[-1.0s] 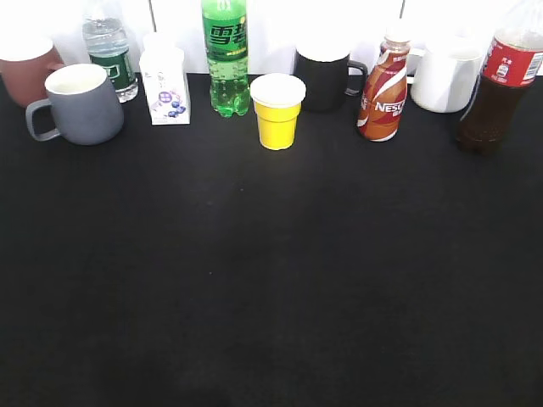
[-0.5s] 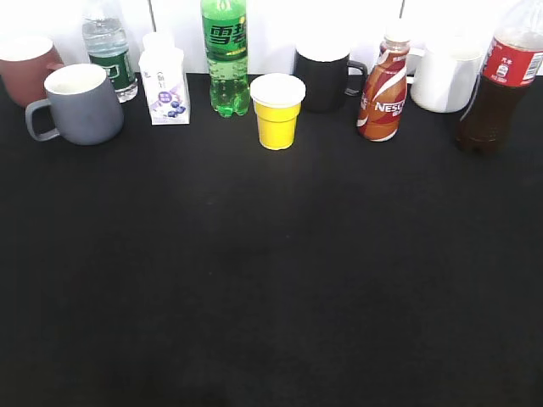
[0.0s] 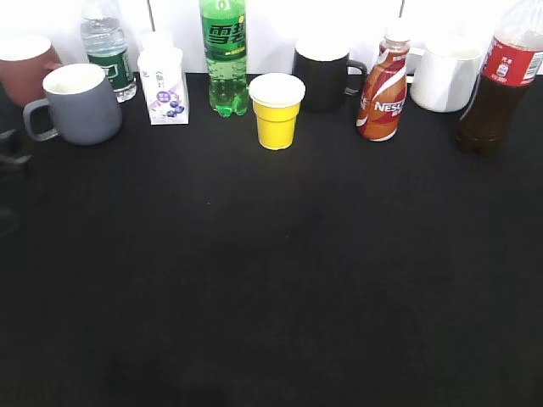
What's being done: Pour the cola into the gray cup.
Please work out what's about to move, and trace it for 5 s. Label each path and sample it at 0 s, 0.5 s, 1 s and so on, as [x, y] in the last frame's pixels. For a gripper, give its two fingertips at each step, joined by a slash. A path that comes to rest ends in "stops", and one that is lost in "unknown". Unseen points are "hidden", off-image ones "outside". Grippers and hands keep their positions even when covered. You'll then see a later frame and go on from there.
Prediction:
gray mug: [80, 105] [76, 102] [107, 122] [139, 125] [138, 118] [137, 114] [138, 114] [171, 157] [169, 174] [165, 178] [165, 177]
cola bottle with red label: [503, 77] [503, 77] [503, 77] [503, 77] [503, 67] [504, 46] [492, 28] [335, 33] [280, 72] [274, 78] [273, 78]
robot's left gripper: outside/[12, 138] [36, 110]/[42, 110] [31, 82]/[36, 83] [97, 96]/[102, 98] [95, 89]/[100, 91] [93, 82]/[98, 84] [93, 82]/[98, 84] [147, 111]/[150, 114] [141, 134]/[145, 136] [135, 137]/[139, 140] [136, 130]/[139, 133]
robot's right gripper: outside outside outside outside [479, 104]/[529, 106] [469, 100]/[501, 101] [466, 35]/[499, 28] [280, 34]/[309, 2] [302, 75]/[315, 37] [310, 62]/[318, 24] [312, 57]/[318, 20]

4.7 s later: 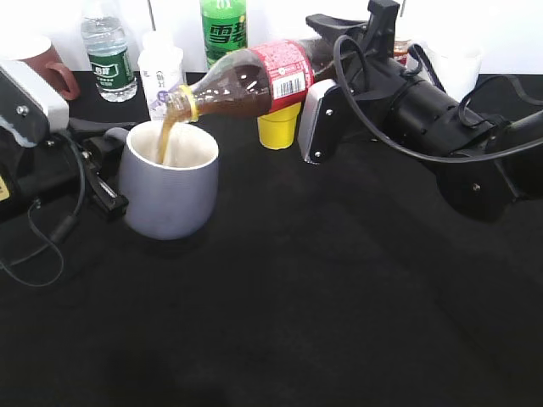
gray mug: [165, 179] [165, 177] [165, 172] [142, 149] [58, 93] [65, 99] [73, 105] [77, 109] stops
cola bottle with red label: [273, 77] [272, 79] [279, 70] [308, 37] [345, 28] [411, 32] [478, 35] [505, 45] [481, 62] [473, 68] [473, 68]
robot's left gripper: [135, 134]/[139, 137] [136, 128]/[140, 131] [136, 128]/[140, 131] [125, 110]/[129, 113] outside/[1, 100] [27, 98]/[38, 98] [13, 114]/[38, 116] [42, 109]/[67, 114] [41, 106]/[67, 111] [48, 236]/[74, 242] outside
robot's right gripper: [311, 59]/[319, 21] [312, 56]/[318, 19] [312, 55]/[319, 18] [300, 51]/[329, 23] [300, 62]/[330, 51] [322, 53]/[353, 45] [399, 44]/[431, 41] [461, 77]/[488, 77] [445, 94]/[485, 94] [499, 219]/outside outside

